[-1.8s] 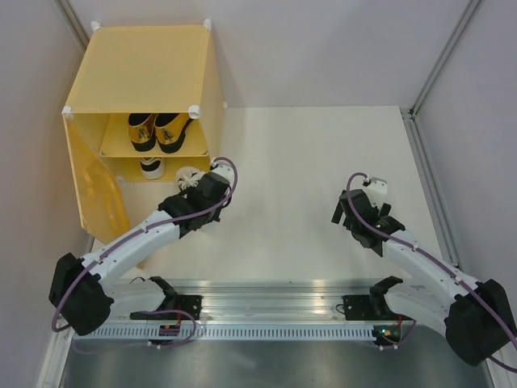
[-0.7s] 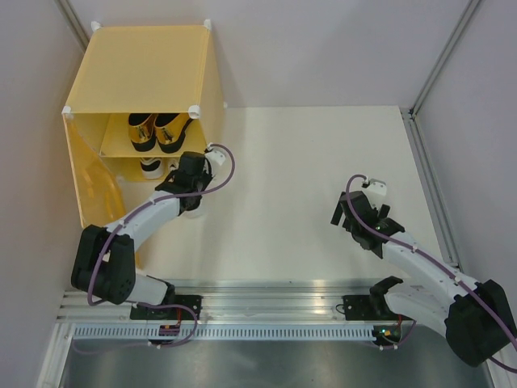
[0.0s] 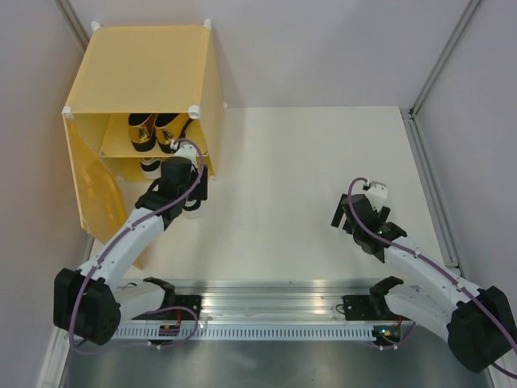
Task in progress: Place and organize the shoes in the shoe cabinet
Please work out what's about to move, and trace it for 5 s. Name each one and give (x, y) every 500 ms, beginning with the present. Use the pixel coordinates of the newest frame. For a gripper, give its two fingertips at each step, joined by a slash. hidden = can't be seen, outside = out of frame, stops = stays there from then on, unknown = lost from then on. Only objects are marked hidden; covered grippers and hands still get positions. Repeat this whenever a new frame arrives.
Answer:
white and black sneaker: (187, 183) (186, 182) (185, 180) (184, 178) (182, 166) (180, 161) stops
robot's left gripper: (178, 185)/(202, 186) (179, 212)/(197, 205) (182, 207)/(199, 201) (187, 203)/(187, 203) (177, 186)/(177, 186) (170, 178)/(170, 178) (171, 170)/(171, 170) (172, 171)/(172, 171) (171, 168)/(171, 168) (166, 172)/(175, 166) (171, 185)/(177, 179)

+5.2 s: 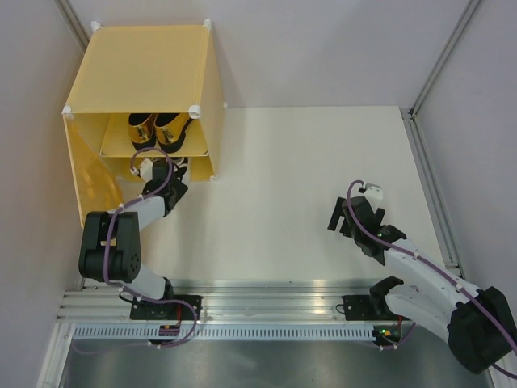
yellow cabinet door: (101, 196) (101, 196) (101, 196) (101, 196) (101, 196) (101, 196) (102, 196) (109, 195) (120, 191) stops
robot's left gripper: (177, 193)/(182, 186) (175, 186)/(181, 179) (176, 185)/(182, 178) (175, 196)/(192, 178) (142, 157)/(169, 145) (59, 190)/(96, 167) (73, 214)/(107, 194) (98, 191)/(132, 175) (120, 150)/(150, 135) (87, 181)/(119, 161) (123, 192)/(153, 178)

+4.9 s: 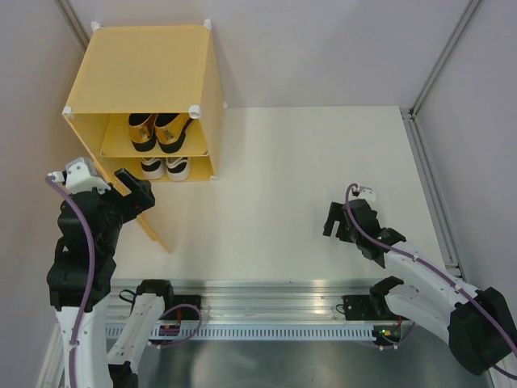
yellow cabinet door: (120, 191) (136, 176) (148, 154) (147, 156) (147, 157) (148, 156) (149, 152) (149, 149) (149, 151) (147, 155) (147, 156)
robot's left gripper: (117, 196)/(147, 181) (138, 161)/(164, 146) (149, 121)/(173, 108) (153, 107)/(176, 96) (139, 121)/(165, 111) (159, 170)/(180, 160) (171, 154)/(189, 143) (171, 153)/(190, 140) (165, 158)/(185, 145) (162, 167)/(184, 153) (157, 175)/(180, 161)
robot's right gripper: (326, 226)/(351, 230) (326, 225)/(351, 230) (326, 224)/(351, 229) (327, 226)/(352, 231) (329, 212)/(356, 216) (331, 214)/(358, 218) (332, 214)/(359, 219) (333, 214)/(360, 218) (333, 214)/(360, 218) (332, 212)/(359, 216) (334, 204)/(361, 208)

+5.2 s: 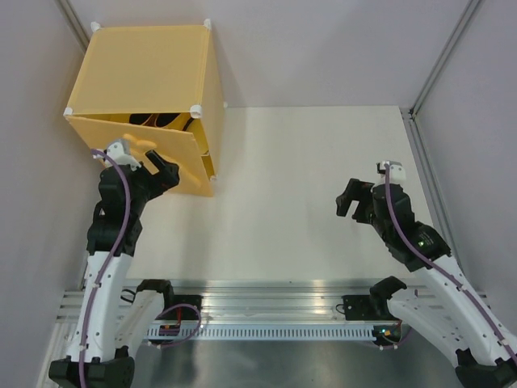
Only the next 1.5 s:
robot's left gripper: (150, 177)/(175, 165) (97, 201)/(131, 190) (53, 222)/(89, 202) (21, 239)/(55, 212)
robot's right gripper: (338, 198)/(367, 203) (380, 172)/(414, 179) (420, 174)/(458, 183) (431, 174)/(470, 185)

